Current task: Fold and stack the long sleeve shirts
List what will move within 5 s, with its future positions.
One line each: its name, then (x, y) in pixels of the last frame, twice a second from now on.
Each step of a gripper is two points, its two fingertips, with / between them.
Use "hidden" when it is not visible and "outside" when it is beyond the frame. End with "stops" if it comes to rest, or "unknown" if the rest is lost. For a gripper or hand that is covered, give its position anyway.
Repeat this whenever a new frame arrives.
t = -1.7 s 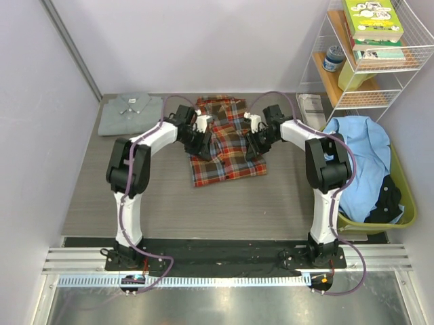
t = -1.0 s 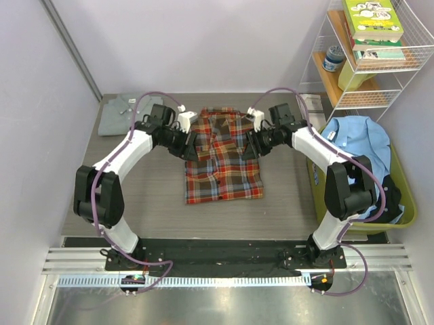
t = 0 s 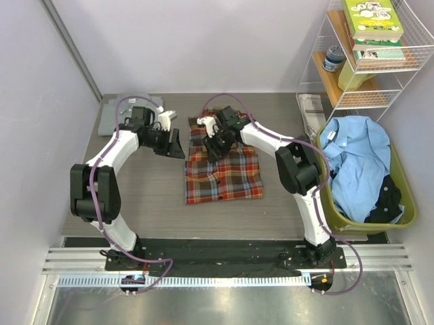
robot's left gripper: (176, 155)/(185, 157) (176, 155)/(185, 157) (176, 158)/(185, 159) (175, 158)/(185, 159) (175, 157)/(185, 159) (175, 158)/(185, 159) (175, 158)/(185, 159) (176, 158)/(185, 160) (178, 153)/(187, 154) (192, 151)/(192, 151) (195, 147)/(195, 147)
robot's right gripper: (209, 162)/(214, 157) (212, 161)/(212, 161) (210, 153)/(211, 152) (208, 149)/(211, 145) (211, 155)/(214, 152) (206, 157)/(208, 153) (207, 160)/(208, 159) (208, 153)/(208, 153) (210, 148)/(210, 148) (210, 147)/(210, 147) (213, 145)/(216, 141)

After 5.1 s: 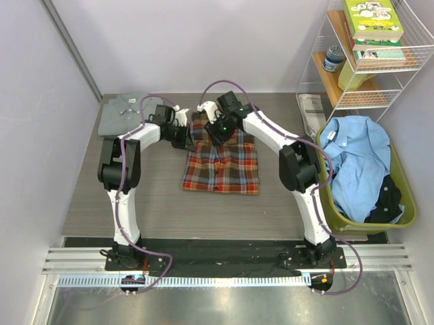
red plaid shirt: (221, 150) (221, 150) (221, 150) (221, 150) (222, 151) (221, 152) (221, 156) (220, 160) stops
robot's left gripper: (195, 149)/(195, 149) (191, 149)/(195, 149) (193, 156)/(204, 160) (208, 190)/(217, 184) (201, 187)/(209, 182) (206, 155)/(216, 148) (199, 166)/(208, 158) (208, 155)/(218, 148) (195, 156)/(206, 148) (187, 143)/(200, 166) (217, 195)/(217, 218)
robot's right gripper: (214, 145)/(219, 139) (238, 149)/(244, 145) (231, 164)/(243, 163) (225, 186)/(233, 192) (239, 181)/(245, 185) (234, 155)/(238, 157) (239, 165)/(242, 167) (219, 154)/(223, 155) (229, 156)/(232, 158) (220, 157)/(224, 156) (216, 172)/(220, 170)

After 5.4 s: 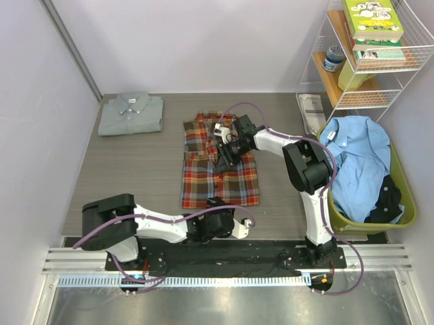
red plaid shirt: (220, 162) (220, 163) (223, 198) (224, 193) (225, 189) (225, 188) (225, 188) (225, 201) (224, 211) stops
robot's left gripper: (218, 197)/(217, 212) (219, 205)/(219, 205) (219, 232)/(219, 233) (222, 190)/(223, 190) (220, 165)/(220, 170) (201, 151)/(206, 163) (192, 157)/(201, 161) (196, 181)/(196, 181) (194, 175)/(198, 181) (217, 179)/(217, 188) (218, 187)/(219, 193)
robot's right gripper: (217, 172)/(220, 171) (217, 178)/(220, 176) (217, 156)/(223, 151) (223, 159)/(226, 157) (223, 160)/(225, 158) (226, 155)/(231, 152) (246, 164)/(254, 158) (248, 184)/(248, 184) (242, 170)/(246, 170) (223, 171)/(224, 171) (219, 180)/(220, 180)

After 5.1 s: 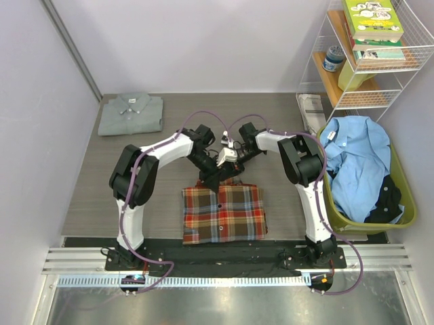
red plaid shirt: (224, 212) (223, 209) (221, 205) (220, 204) (220, 202) (220, 200) stops
robot's left gripper: (218, 188)/(219, 192) (220, 182)/(220, 183) (216, 181)/(216, 181) (212, 176)/(212, 179) (187, 160)/(192, 168) (186, 172)/(192, 178) (187, 177)/(188, 177) (186, 164)/(192, 167) (236, 155)/(240, 165) (243, 163)/(247, 173) (244, 164)/(248, 174)
robot's right gripper: (219, 180)/(220, 180) (220, 180)/(221, 181) (220, 181)/(221, 181) (220, 177)/(223, 178) (243, 156)/(251, 154) (246, 188)/(255, 183) (245, 177)/(245, 177) (239, 168)/(247, 171) (263, 180)/(267, 180) (263, 191)/(267, 192) (257, 197)/(261, 199)

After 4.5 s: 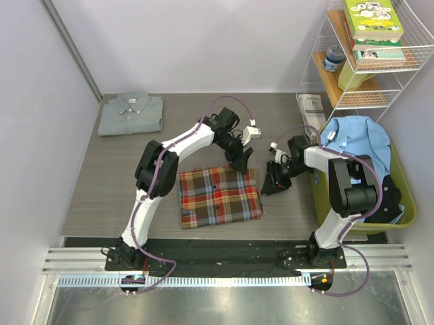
red plaid shirt: (220, 197) (220, 197) (220, 193) (220, 187) (220, 187) (220, 188) (227, 190) (228, 190) (228, 188) (228, 188) (219, 180)
robot's left gripper: (243, 163)/(247, 173) (245, 165)/(248, 174) (248, 171)/(248, 172) (249, 161)/(249, 162) (223, 148)/(229, 153) (195, 166)/(199, 169) (191, 193)/(199, 198) (187, 177)/(199, 174) (208, 178)/(213, 174) (213, 177)/(214, 176) (191, 129)/(191, 129)
robot's right gripper: (262, 193)/(266, 194) (256, 198)/(261, 199) (256, 201)/(256, 201) (254, 201)/(254, 201) (255, 192)/(260, 193) (243, 171)/(248, 170) (228, 154)/(232, 153) (230, 159)/(235, 157) (241, 181)/(245, 180) (241, 180)/(245, 179) (254, 158)/(262, 159)

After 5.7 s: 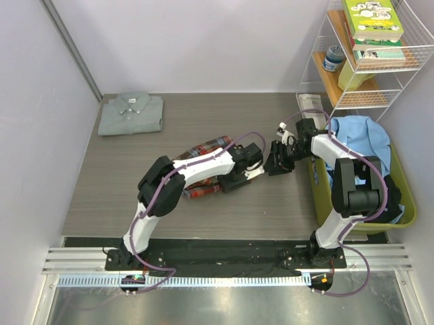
red plaid shirt: (207, 168) (211, 173) (212, 177) (210, 186) (210, 186) (223, 200) (227, 203) (227, 203) (225, 202) (222, 201) (219, 200)
robot's left gripper: (220, 181)/(224, 191) (210, 152)/(217, 165) (202, 205)/(203, 210) (222, 172)/(230, 187) (185, 170)/(195, 182) (201, 211)/(207, 227) (195, 150)/(203, 164) (202, 163)/(206, 173) (200, 176)/(200, 176) (175, 167)/(181, 173) (184, 173)/(189, 178)
robot's right gripper: (262, 172)/(268, 175) (258, 176)/(265, 178) (243, 166)/(247, 168) (231, 143)/(237, 142) (246, 188)/(249, 187) (239, 162)/(240, 162) (253, 158)/(261, 153) (261, 187)/(266, 184) (260, 183)/(260, 183) (253, 167)/(259, 163) (249, 172)/(254, 170)

